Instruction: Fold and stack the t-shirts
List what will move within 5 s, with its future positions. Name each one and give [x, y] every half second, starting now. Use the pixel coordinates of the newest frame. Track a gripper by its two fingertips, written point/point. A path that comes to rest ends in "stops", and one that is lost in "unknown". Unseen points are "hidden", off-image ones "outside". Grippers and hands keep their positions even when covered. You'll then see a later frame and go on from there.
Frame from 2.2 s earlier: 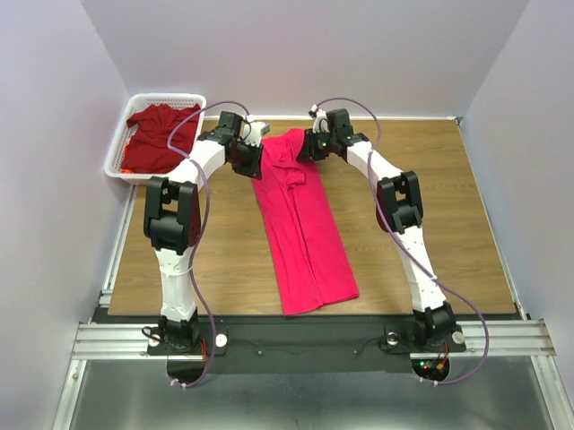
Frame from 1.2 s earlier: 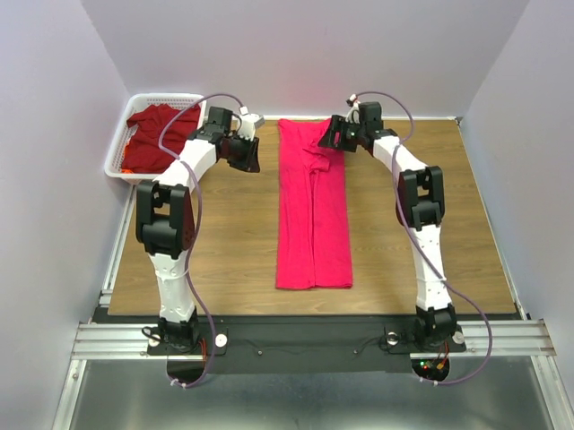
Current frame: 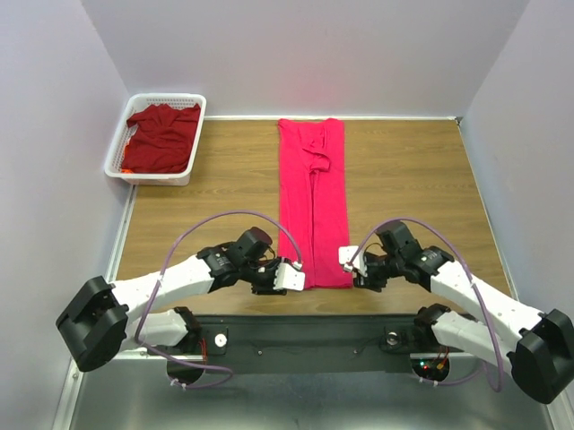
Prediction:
pink t-shirt: [313, 207] [313, 207] [313, 207] [313, 205] [313, 193] [313, 185] [312, 176] stops
robot's left gripper: [283, 277]/[281, 290] [282, 280]/[280, 292] [283, 284]/[283, 285] [288, 280]/[288, 280] [287, 247]/[287, 247] [288, 209]/[288, 209] [285, 180]/[285, 180] [279, 163]/[282, 177] [266, 176]/[269, 190] [281, 208]/[281, 225] [283, 216]/[284, 225]
robot's right gripper: [352, 286]/[352, 272] [349, 289]/[348, 280] [348, 282]/[348, 282] [347, 268]/[347, 268] [348, 243]/[348, 243] [348, 214]/[348, 214] [343, 186]/[343, 186] [341, 174]/[343, 170] [346, 196]/[349, 188] [337, 230]/[338, 221] [337, 223]/[337, 222]

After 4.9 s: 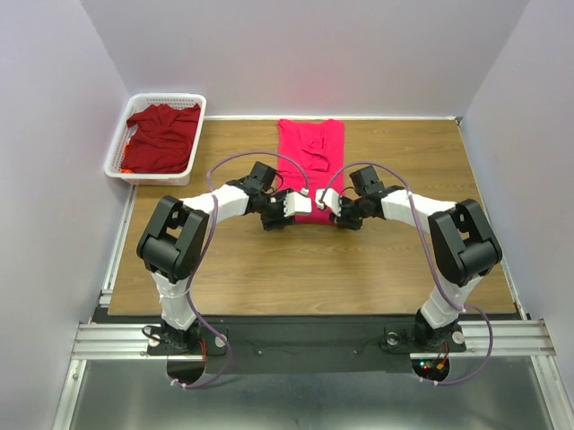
pink t-shirt: [311, 173] [311, 172] [310, 180] [316, 222] [315, 221] [312, 212] [312, 229] [312, 221] [312, 221] [312, 222] [310, 230]
robot's left gripper: [284, 212]/[284, 227] [284, 221]/[284, 221] [284, 220]/[284, 220] [285, 264]/[285, 264] [283, 218]/[283, 218] [280, 191]/[280, 191] [279, 208]/[279, 208] [284, 190]/[284, 192] [269, 173]/[272, 176] [295, 200]/[299, 205] [293, 244]/[295, 248]
robot's right gripper: [337, 226]/[337, 222] [338, 220]/[338, 220] [344, 212]/[344, 212] [357, 248]/[357, 248] [353, 214]/[353, 214] [342, 192]/[342, 192] [343, 208]/[343, 208] [347, 196]/[347, 194] [350, 177]/[354, 174] [333, 193]/[336, 192] [332, 219]/[334, 218]

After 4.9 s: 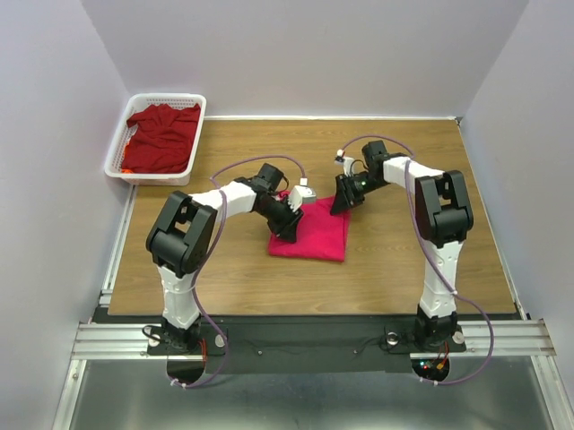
pink t-shirt: [310, 228] [311, 239] [311, 246] [311, 246] [311, 246] [311, 246] [311, 246] [311, 245] [311, 240] [310, 236] [310, 235]
robot's left gripper: [294, 237]/[296, 242] [302, 231]/[304, 244] [302, 206]/[305, 219] [305, 208]/[307, 219] [309, 216]/[309, 216] [309, 212]/[310, 220] [309, 216]/[309, 220] [311, 216]/[311, 216] [314, 206]/[314, 206] [315, 201]/[315, 201] [311, 186]/[312, 194]
robot's right gripper: [332, 214]/[334, 213] [328, 200]/[330, 199] [319, 202]/[321, 201] [312, 207]/[314, 206] [310, 210]/[312, 210] [309, 216]/[311, 216] [310, 218]/[311, 218] [310, 218]/[311, 218] [310, 219]/[311, 219] [310, 219]/[311, 219] [318, 190]/[325, 185]

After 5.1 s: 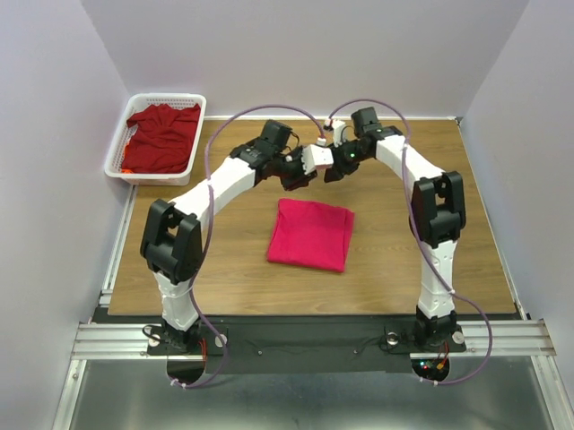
pink t-shirt: [310, 235] [310, 235] [310, 235] [310, 235] [312, 232] [315, 224] [318, 216] [318, 216] [319, 215] stops
robot's left gripper: [306, 176]/[308, 185] [287, 191]/[291, 198] [288, 199]/[292, 206] [288, 205]/[289, 206] [287, 204]/[287, 204] [288, 196]/[288, 196] [283, 189]/[288, 193] [296, 166]/[300, 168] [297, 199]/[301, 198] [302, 197]/[305, 198] [288, 221]/[291, 220]
robot's right gripper: [325, 181]/[333, 176] [339, 209]/[345, 204] [339, 212]/[345, 208] [343, 211]/[343, 211] [348, 203]/[348, 203] [352, 199]/[352, 199] [350, 189]/[353, 187] [330, 170]/[334, 169] [331, 198]/[333, 199] [331, 197]/[334, 198] [335, 223]/[338, 224]

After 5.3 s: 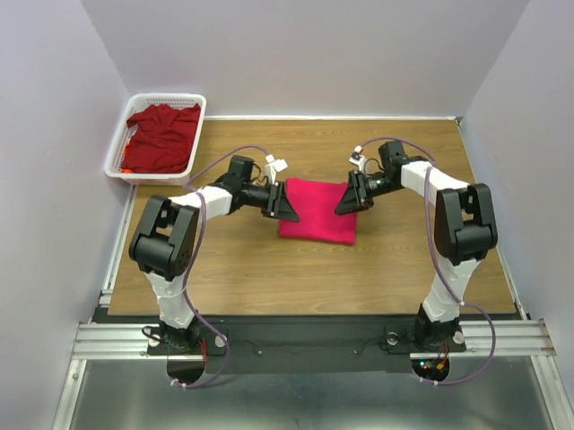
pink t-shirt: [319, 211] [321, 211] [334, 206] [335, 206] [336, 205] [388, 189] [431, 176] [434, 177] [435, 177] [435, 177] [436, 171]
robot's left gripper: [298, 219]/[301, 220] [304, 237]/[307, 236] [282, 213]/[288, 215] [243, 168]/[264, 179] [218, 170]/[244, 180] [212, 171]/[238, 180] [214, 171]/[240, 180] [216, 169]/[241, 178] [217, 167]/[242, 177] [217, 173]/[241, 182] [217, 174]/[241, 183]
robot's right gripper: [334, 213]/[336, 214] [329, 243]/[332, 245] [355, 230]/[359, 231] [357, 196]/[375, 191] [333, 209]/[349, 202] [375, 192]/[393, 189] [429, 183]/[447, 179] [430, 183]/[453, 179] [422, 214]/[447, 215] [422, 219]/[448, 222] [425, 198]/[450, 203]

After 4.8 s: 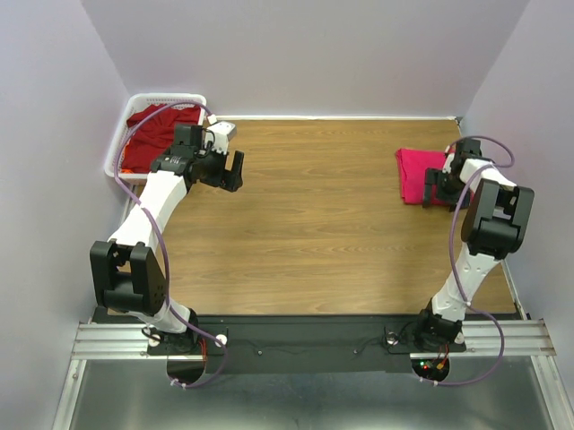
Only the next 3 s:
pink t-shirt: [435, 177] [439, 162] [436, 151] [434, 141] stops
robot's left gripper: [217, 174]/[241, 183] [217, 175]/[241, 184] [218, 175]/[242, 184] [218, 175]/[242, 185] [220, 156]/[244, 165] [221, 169]/[245, 177] [217, 203]/[242, 212]
robot's right gripper: [424, 205]/[449, 209] [426, 188]/[451, 192] [428, 178]/[452, 178] [427, 166]/[451, 165] [428, 159]/[454, 159] [395, 193]/[419, 193] [385, 221]/[409, 221]

